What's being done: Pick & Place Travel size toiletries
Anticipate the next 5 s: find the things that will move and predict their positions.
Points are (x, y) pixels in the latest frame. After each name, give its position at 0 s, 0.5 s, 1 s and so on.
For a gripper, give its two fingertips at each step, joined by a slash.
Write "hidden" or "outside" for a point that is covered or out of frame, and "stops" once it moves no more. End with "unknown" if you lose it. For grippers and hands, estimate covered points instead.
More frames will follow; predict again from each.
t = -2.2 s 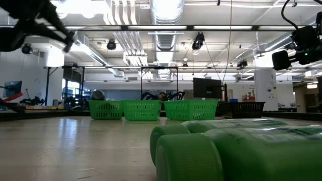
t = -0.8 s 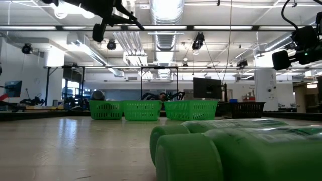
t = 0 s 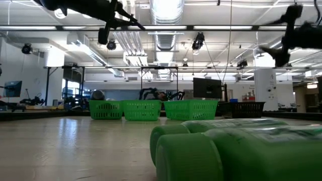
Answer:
dark disposable razor: (136, 23) (136, 22) (141, 19) (145, 17) (150, 13) (158, 15) (159, 12) (160, 10) (161, 7) (162, 7) (162, 10)
robot's left gripper: (135, 23)/(136, 21) (136, 23)/(137, 20) (138, 17)/(138, 14) (143, 16)/(144, 14) (149, 12)/(149, 10) (156, 15)/(157, 12) (157, 13)/(158, 10) (158, 11)/(159, 8) (160, 9)/(160, 6) (161, 7)/(161, 4) (160, 10)/(161, 3)
robot's right gripper: (260, 28)/(258, 48) (225, 7)/(225, 28) (186, 15)/(191, 35) (164, 5)/(167, 27) (161, 8)/(165, 30) (161, 7)/(165, 29) (161, 7)/(164, 29) (161, 8)/(164, 26) (160, 8)/(162, 20) (161, 9)/(162, 16) (161, 12)/(161, 13)

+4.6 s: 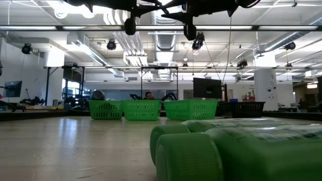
dark disposable razor: (162, 8) (163, 10) (174, 46) (181, 89) hidden hidden hidden hidden hidden hidden hidden
robot's left gripper: (161, 7)/(161, 4) (160, 12)/(162, 2) (154, 36)/(159, 20) (138, 44)/(144, 30) (135, 44)/(142, 30) (120, 54)/(127, 41) (81, 63)/(86, 53) (59, 62)/(61, 51) outside outside outside
robot's right gripper: (161, 10)/(161, 15) (161, 13)/(161, 14) (176, 49)/(177, 50) (189, 94)/(189, 94) (192, 105)/(195, 107) (187, 87)/(195, 91) (184, 66)/(193, 73) (176, 56)/(188, 67) (175, 49)/(188, 63) (175, 44)/(188, 61) (177, 45)/(191, 63)

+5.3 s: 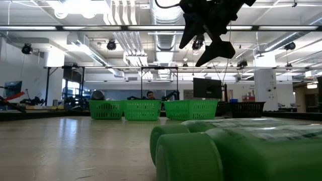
dark disposable razor: hidden hidden hidden (80, 29) hidden hidden hidden hidden hidden (158, 8) (185, 68)
robot's left gripper: outside outside outside outside (110, 4)/(110, 1) outside outside outside outside (153, 18)/(154, 0) (106, 61)/(114, 45)
robot's right gripper: (181, 48)/(195, 65) (182, 48)/(195, 64) (182, 48)/(195, 64) (182, 33)/(195, 53) outside/(161, 18) outside/(153, 3) outside outside outside (154, 9)/(154, 10) (182, 69)/(183, 70)

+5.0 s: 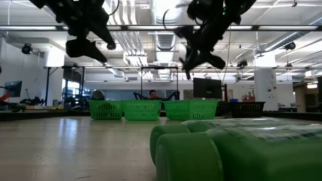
dark disposable razor: (185, 68) (180, 85) (182, 96) hidden hidden hidden hidden hidden hidden hidden hidden
green travel-size bottle: hidden hidden hidden hidden hidden hidden hidden hidden hidden (117, 66) (134, 78)
robot's left gripper: (106, 61)/(114, 45) (95, 57)/(102, 43) (93, 59)/(100, 46) (87, 61)/(89, 47) (3, 60)/outside outside outside outside outside (104, 75)/(110, 66) (135, 84)/(142, 77)
robot's right gripper: (182, 69)/(183, 70) (186, 99)/(187, 99) (187, 106)/(188, 106) (181, 89)/(189, 92) (176, 72)/(188, 77) (173, 69)/(188, 76) (175, 60)/(188, 68) (175, 54)/(189, 63) (179, 43)/(192, 52) (182, 33)/(197, 43) (183, 34)/(197, 43)

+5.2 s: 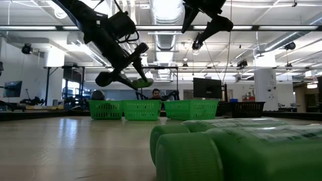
green travel-size bottle: (221, 141) (221, 141) (221, 141) (221, 141) (221, 141) (215, 141) (199, 141) (196, 141) (190, 141) (182, 140) (184, 140)
robot's left gripper: (136, 89)/(145, 82) (134, 88)/(145, 80) (138, 48)/(145, 37) (127, 42)/(132, 25) (113, 48)/(120, 27) (106, 48)/(112, 25) (101, 46)/(107, 22) (99, 47)/(104, 23) (97, 49)/(102, 26) stops
robot's right gripper: (183, 34)/(198, 43) (183, 34)/(199, 44) (188, 29)/(202, 42) (199, 39)/(204, 56) (242, 65)/(218, 80) (291, 106)/(238, 117) (269, 127)/(223, 130) (265, 142)/(206, 135) (245, 145)/(211, 141) (244, 138)/(205, 132) (253, 140)/(191, 128)

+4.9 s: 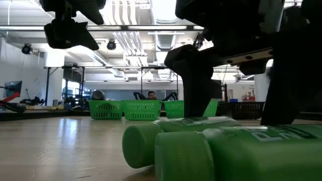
green travel-size bottle: (184, 141) (183, 138) (175, 107) (162, 57) (148, 28) (144, 21) (142, 37) (137, 63) (133, 84) (138, 98) hidden
robot's left gripper: (95, 49)/(101, 25) (96, 49)/(102, 26) (98, 49)/(104, 25) (106, 23)/(92, 11) (130, 16)/(123, 23) (146, 21)/(140, 28) (142, 32)/(140, 35) (135, 57)/(140, 56) (129, 87)/(135, 84) (135, 97)/(141, 93) (140, 81)/(151, 74)
robot's right gripper: (257, 141)/(191, 128) (237, 148)/(198, 140) (214, 124)/(195, 123) (185, 52)/(181, 67) (166, 17)/(165, 36) (162, 10)/(161, 29) (161, 17)/(161, 39) (180, 34)/(193, 44) (189, 30)/(202, 38) (192, 38)/(207, 46) (196, 32)/(205, 44)

